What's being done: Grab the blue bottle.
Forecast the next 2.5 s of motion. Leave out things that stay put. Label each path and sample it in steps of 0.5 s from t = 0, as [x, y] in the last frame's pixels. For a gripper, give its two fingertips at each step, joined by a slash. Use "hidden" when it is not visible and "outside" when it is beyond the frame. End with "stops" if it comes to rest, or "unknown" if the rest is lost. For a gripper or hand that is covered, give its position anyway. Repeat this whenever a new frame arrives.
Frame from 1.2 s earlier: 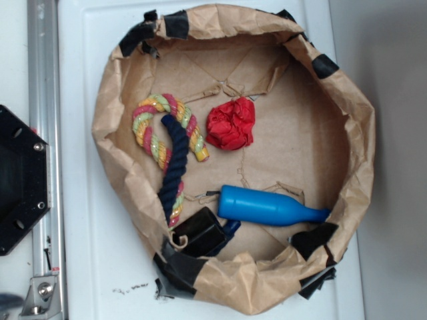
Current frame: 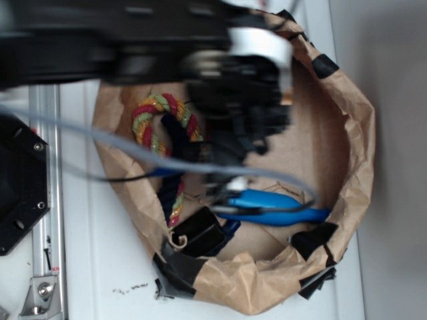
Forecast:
blue plastic bottle: [268, 208] [269, 187] [269, 166] [270, 145] [270, 124] [270, 107]
robot's right gripper: [238, 99]/[231, 171] [273, 179]/[255, 235] [267, 152]/[261, 207] [237, 83]/[258, 158] [235, 83]/[262, 152] [233, 84]/[260, 152]

